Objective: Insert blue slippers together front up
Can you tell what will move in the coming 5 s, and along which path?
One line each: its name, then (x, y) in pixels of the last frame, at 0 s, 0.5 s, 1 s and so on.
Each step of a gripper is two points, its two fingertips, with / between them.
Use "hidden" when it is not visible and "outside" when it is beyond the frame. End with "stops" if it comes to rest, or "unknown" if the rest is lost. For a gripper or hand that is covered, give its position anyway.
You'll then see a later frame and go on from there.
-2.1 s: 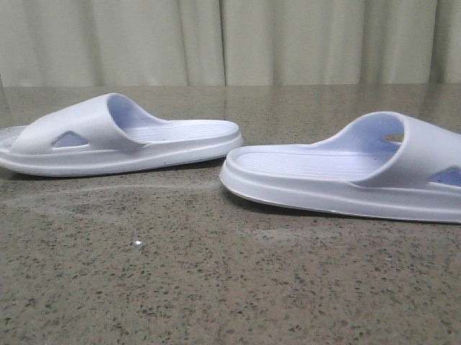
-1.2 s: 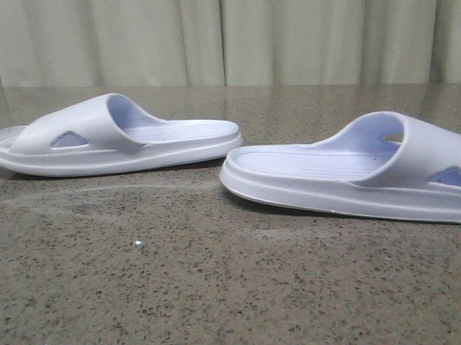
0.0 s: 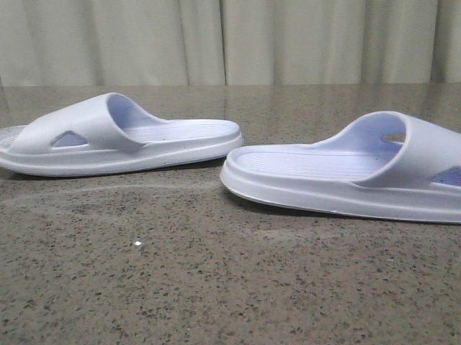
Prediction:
pale blue slipper: (112, 140) (112, 140) (112, 140) (112, 140) (112, 140) (112, 140) (112, 140) (113, 140) (119, 140) (120, 136) (101, 84)
left gripper: outside outside outside outside outside outside (27, 110)/(0, 163) (35, 110)/(3, 166) (27, 133)/(12, 164) (23, 132)/(8, 152) outside

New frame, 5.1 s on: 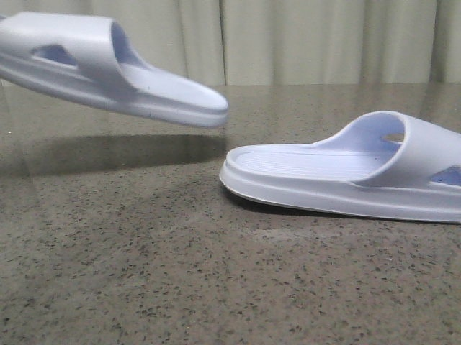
pale blue slipper: (97, 75) (115, 27) (121, 32) (122, 32) (122, 29) (122, 26) (149, 17) (183, 8) (234, 5) (288, 2) (333, 4)
pale blue slipper: (360, 172) (360, 172) (360, 172) (358, 172) (372, 140) (391, 100) hidden hidden hidden hidden hidden

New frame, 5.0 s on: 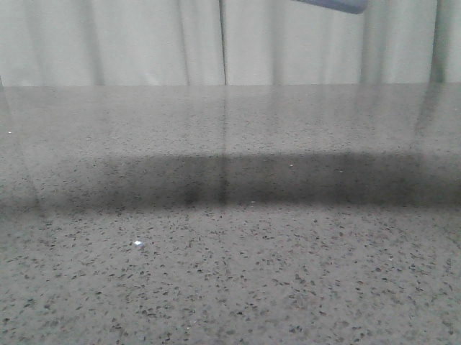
pale blue slipper: (333, 4) hidden hidden hidden hidden (305, 18) (181, 75) (192, 121) (197, 151) (196, 159) (196, 162)
pale blue slipper: hidden hidden hidden hidden hidden hidden (318, 61) (317, 93) (317, 122) (313, 119) (311, 118)
left gripper: outside outside outside outside outside outside (63, 13)/(51, 33) (83, 78)/(66, 99) (91, 114)/(65, 140) (59, 108)/(22, 137) outside

